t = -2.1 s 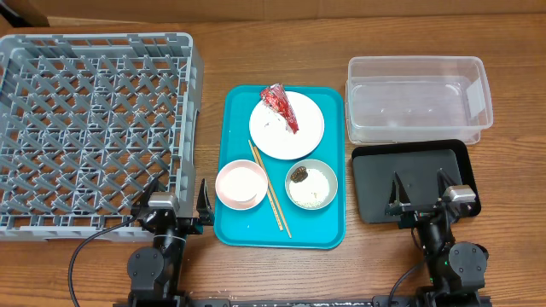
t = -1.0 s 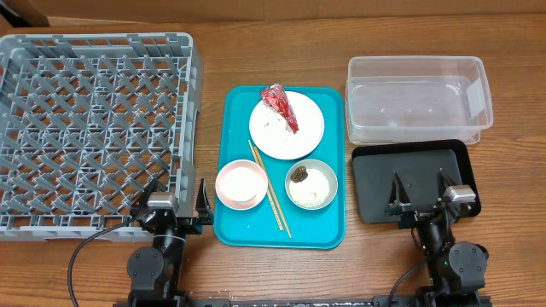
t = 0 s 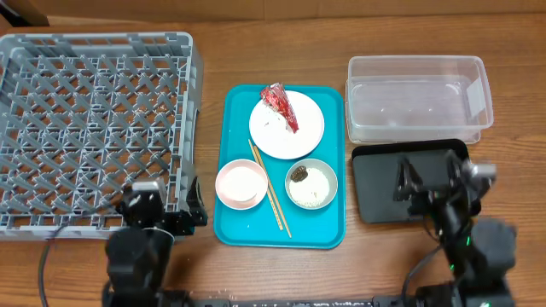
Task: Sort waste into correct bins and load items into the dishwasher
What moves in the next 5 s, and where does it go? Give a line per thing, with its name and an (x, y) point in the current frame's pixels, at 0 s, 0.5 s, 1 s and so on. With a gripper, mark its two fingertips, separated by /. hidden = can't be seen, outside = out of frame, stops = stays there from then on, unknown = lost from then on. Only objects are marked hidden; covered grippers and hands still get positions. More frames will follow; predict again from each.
red foil wrapper: (280, 107) (280, 107) (280, 107) (281, 107) (282, 107) (283, 106) (282, 105) (322, 96) (373, 85) (404, 78) hidden
crumpled white napkin: (276, 122) (276, 122) (276, 122) (311, 99) (346, 75) (369, 75) (375, 109) (376, 116) (376, 116) (376, 116) hidden
robot's left gripper: (149, 180)/(196, 178) (148, 181)/(196, 176) (132, 194)/(178, 180) stops
robot's right gripper: (402, 156)/(448, 156) (368, 113)/(409, 110) (267, 124)/(300, 106) (268, 141)/(285, 134) (287, 122)/(287, 122) (363, 84)/(380, 86) (286, 106)/(311, 99) (292, 124)/(299, 122) (356, 82)/(356, 82) (382, 79)/(410, 101) (320, 162)/(349, 157)

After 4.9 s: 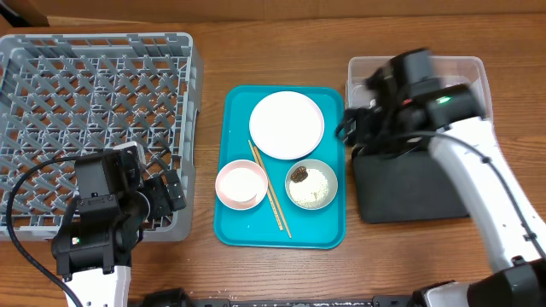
grey bowl: (311, 184) hidden hidden hidden (374, 162) (389, 161) (408, 160) (423, 159) (396, 164) (314, 123) (278, 127)
white rice: (310, 188) hidden hidden hidden (383, 171) (393, 175) (404, 180) (414, 184) stops
brown food scrap: (299, 175) hidden hidden hidden hidden hidden hidden (435, 192) (435, 192) hidden hidden
robot's right gripper: (335, 142)/(366, 143) (282, 196)/(302, 183) (289, 205)/(294, 202) (295, 195)/(295, 195) (352, 153)/(352, 153) (395, 152)/(395, 152) (440, 146)/(439, 146) (439, 146)/(439, 146) (392, 152)/(393, 152) (305, 135)/(305, 134) (274, 143)/(278, 139)

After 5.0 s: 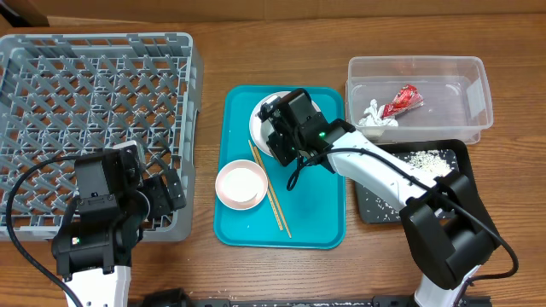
white cup: (241, 183) (241, 183) (241, 183) (240, 188) (258, 147) (279, 119) (278, 125) (273, 130) (259, 124) (199, 129) (93, 165)
robot's left gripper: (133, 194)/(178, 181) (133, 194)/(178, 180) (132, 194)/(178, 180) (133, 194)/(178, 181) (141, 188)/(185, 176) (214, 124)/(236, 139) (270, 115)/(281, 154) (277, 114)/(289, 152) (277, 119)/(286, 142) (196, 134)/(215, 134) (84, 186)/(109, 169)
robot's right gripper: (274, 143)/(278, 139) (253, 159)/(268, 149) (255, 182)/(269, 174) (257, 183)/(258, 183) (280, 143)/(280, 143) (302, 119)/(303, 119) (300, 124)/(300, 124) (294, 133)/(294, 133) (293, 132)/(293, 134) (337, 133)/(351, 138) (383, 126)/(401, 131)

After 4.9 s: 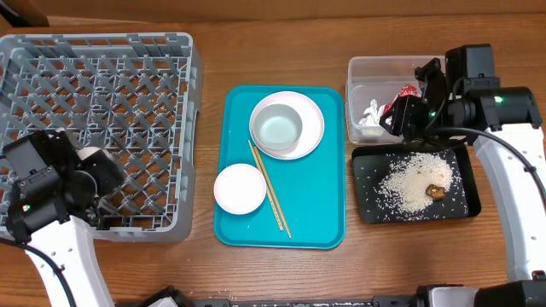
grey bowl: (278, 127) (278, 127) (278, 127) (278, 127) (278, 127) (278, 127) (278, 127) (278, 127) (278, 127) (278, 127) (266, 118)
white cup: (89, 161) (110, 182) (110, 182) hidden (110, 182) stops
pink bowl: (240, 188) (240, 188) (240, 188) (240, 188) (240, 188) (240, 180) (159, 114) (123, 98) (108, 113) (106, 120) (105, 124)
robot's left gripper: (88, 183)/(113, 166) (90, 190)/(122, 168) (120, 155)/(161, 137) (180, 163)/(223, 158) (252, 186)/(280, 193) (263, 185)/(264, 185) (156, 92)/(156, 92) (126, 98)/(126, 98) (89, 135)/(89, 117) (136, 97)/(167, 94) (284, 107)/(314, 127)
robot's right gripper: (383, 126)/(401, 131) (382, 130)/(404, 136) (371, 128)/(404, 134) (321, 144)/(355, 141) (404, 127)/(444, 147) (405, 130)/(445, 151) (405, 131)/(445, 151) (405, 133)/(445, 154) (405, 133)/(445, 154) (408, 137)/(450, 158) (411, 138)/(455, 158)

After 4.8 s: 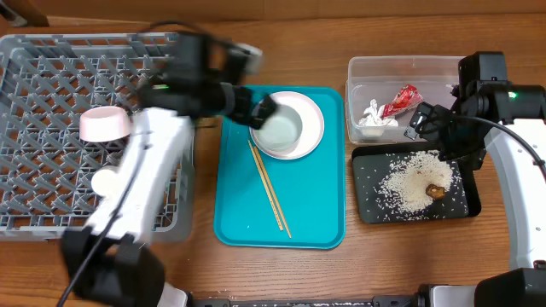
grey bowl: (278, 127) (249, 104) (219, 81) (189, 66) (158, 86) (137, 101) (135, 106) hidden (133, 103) stops
wooden chopstick: (265, 185) (265, 185) (265, 185) (265, 185) (265, 185) (265, 185) (265, 185) (265, 185) (265, 185) (260, 187) (239, 174)
robot's left gripper: (242, 90)/(277, 107) (302, 144)/(311, 150) (291, 112)/(292, 112) (184, 60)/(184, 60) (139, 77)/(139, 77) (116, 98)/(115, 82) (108, 99)/(139, 86) (225, 170)/(265, 160) (229, 196)/(268, 191) (231, 197)/(270, 192) (248, 197)/(256, 196)

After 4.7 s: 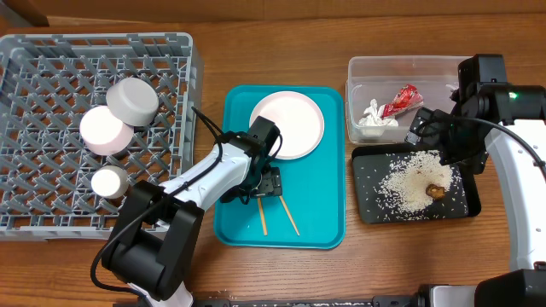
wooden chopstick: (257, 188) (228, 165) (199, 143) (177, 137) hidden hidden hidden hidden hidden hidden (171, 146)
wooden chopstick: (277, 191) (277, 191) (277, 191) (277, 191) (277, 191) (277, 192) (237, 167) (188, 136) (182, 140) (176, 144) (171, 148)
white plate: (287, 125) (287, 125) (287, 125) (287, 125) (287, 125) (287, 125) (295, 123) (305, 121) (305, 121) (305, 121) (297, 120)
robot's left gripper: (235, 196)/(271, 192) (252, 197)/(252, 197) (228, 159)/(228, 159) (165, 128)/(174, 128) (216, 139)/(244, 138) (262, 189)/(285, 190) (259, 192)/(259, 192) (189, 131)/(189, 131) (165, 132)/(188, 132) (266, 110)/(292, 123) (294, 156)/(304, 166)

